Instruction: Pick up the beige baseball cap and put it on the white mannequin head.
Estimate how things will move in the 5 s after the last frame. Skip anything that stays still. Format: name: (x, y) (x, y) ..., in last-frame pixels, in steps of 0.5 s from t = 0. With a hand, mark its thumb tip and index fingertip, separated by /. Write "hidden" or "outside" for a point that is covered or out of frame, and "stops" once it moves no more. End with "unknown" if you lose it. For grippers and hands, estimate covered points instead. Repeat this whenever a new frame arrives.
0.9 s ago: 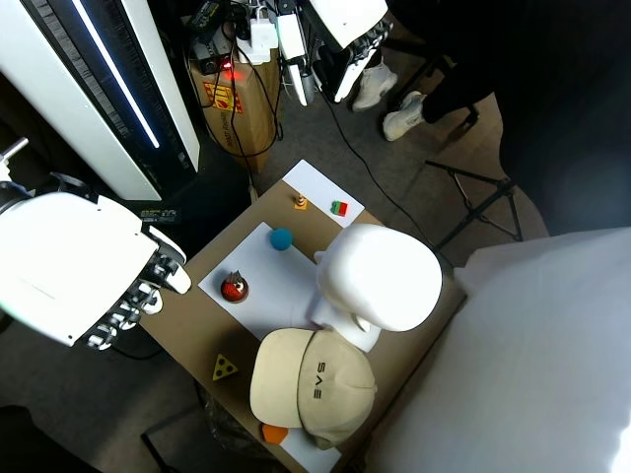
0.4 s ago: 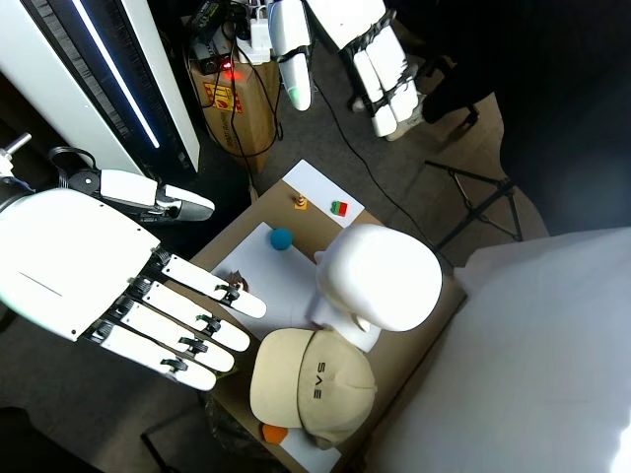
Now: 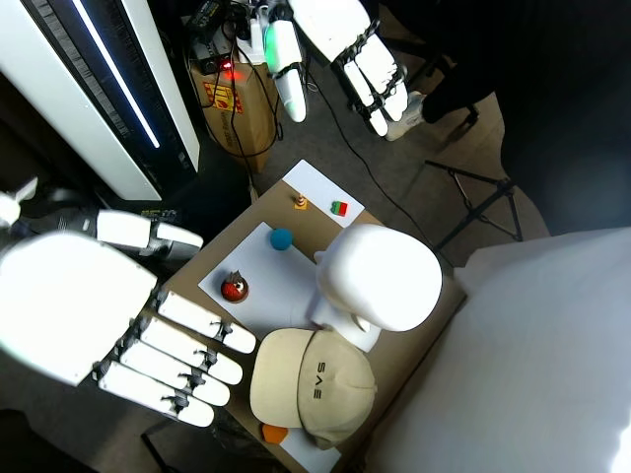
beige baseball cap: (314, 384) (314, 384) (314, 384) (314, 384) (315, 384) (316, 384) (313, 385) (305, 385) (317, 400) (357, 427) hidden
left white robot hand: (201, 243)/(253, 346) (215, 347)/(263, 354) (232, 367)/(261, 368) (257, 383)/(287, 384) (279, 384)/(305, 378) (287, 384)/(311, 378) (291, 382)/(311, 376) (290, 378)/(304, 370) (314, 395)/(336, 386) (390, 418)/(420, 404) (455, 410)/(491, 397)
right white robot hand: (299, 120)/(383, 134) (306, 133)/(384, 141) (304, 161)/(373, 169) (317, 174)/(384, 183) (337, 180)/(401, 188) (343, 181)/(409, 189) (344, 180)/(412, 190) (337, 178)/(409, 188) (333, 177)/(403, 190) stops

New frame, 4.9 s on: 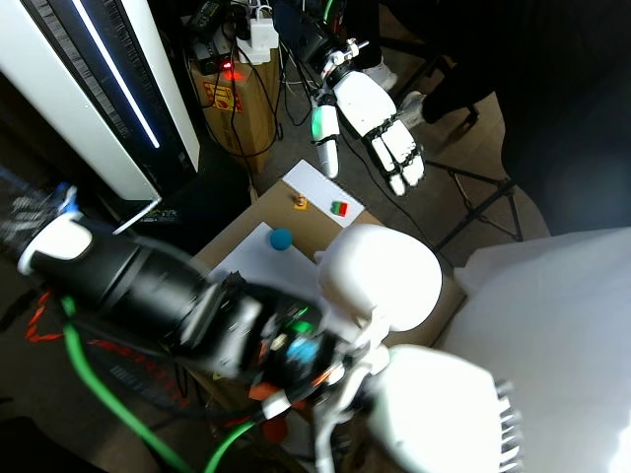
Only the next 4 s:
beige baseball cap: hidden hidden (406, 279) (386, 271) (375, 266) (370, 264) stops
left white robot hand: (463, 427)/(501, 414) (420, 345)/(449, 331) (376, 263)/(398, 249) (334, 225)/(355, 205) (318, 223)/(341, 204) (312, 223)/(334, 207) (307, 226)/(330, 214) (292, 228)/(324, 223) (277, 223)/(315, 225)
right white robot hand: (332, 177)/(401, 194) (338, 170)/(408, 186) (343, 163)/(414, 177) (345, 163)/(416, 173) (346, 163)/(415, 172) (331, 170)/(401, 182) (315, 174)/(385, 187) (316, 168)/(387, 182) (313, 154)/(385, 167)

